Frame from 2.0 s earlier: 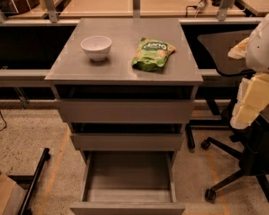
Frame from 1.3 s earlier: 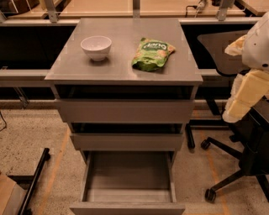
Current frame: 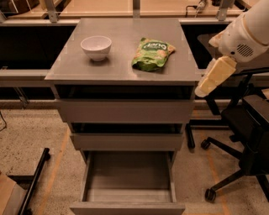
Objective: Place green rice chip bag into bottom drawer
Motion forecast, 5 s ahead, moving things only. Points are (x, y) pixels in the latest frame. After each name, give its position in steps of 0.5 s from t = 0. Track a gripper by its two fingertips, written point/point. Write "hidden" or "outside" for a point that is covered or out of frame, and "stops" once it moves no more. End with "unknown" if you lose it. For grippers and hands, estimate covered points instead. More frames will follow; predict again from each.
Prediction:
green rice chip bag: (152, 55) (152, 55) (152, 55) (152, 55) (152, 55) (152, 55) (152, 55) (152, 51) (152, 50) (150, 49) (144, 50)
robot gripper: (199, 94)/(210, 42) (182, 83)/(195, 37) (171, 78)/(187, 36) (164, 76)/(182, 38) (152, 75)/(171, 39) (148, 72)/(166, 40) (148, 70)/(166, 40) (150, 66)/(162, 46) (150, 65)/(160, 49) (150, 60)/(157, 49) (148, 55)/(152, 45)

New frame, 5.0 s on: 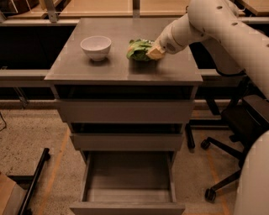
green rice chip bag: (144, 50) (140, 49) (136, 54) (131, 63) (124, 78) (113, 87) (110, 91) (97, 110) (96, 132) (101, 150) (106, 160)
robot gripper: (148, 55)/(152, 45) (147, 54)/(152, 43) (145, 58)/(149, 47) (140, 66)/(144, 55) (134, 81)/(138, 68) (125, 90)/(128, 77) (121, 93)/(125, 79) (111, 111)/(113, 97) (109, 133)/(112, 119) (113, 151)/(115, 137) (117, 161)/(119, 148)

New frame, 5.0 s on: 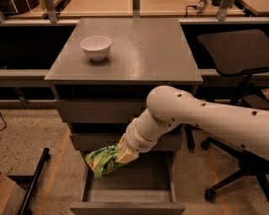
green rice chip bag: (106, 160) (108, 164) (113, 167) (120, 171) (121, 173) (124, 176) (129, 177) (134, 179) (136, 182) (137, 183) (138, 183)
robot gripper: (117, 161)/(119, 148) (118, 165)/(120, 152) (123, 168)/(125, 157) (129, 172)/(131, 162) (130, 174)/(132, 165) (133, 176)/(135, 168) (137, 178)/(139, 170) (139, 180)/(141, 173) (141, 184)/(143, 177) (142, 186)/(145, 180) (142, 189)/(145, 181)

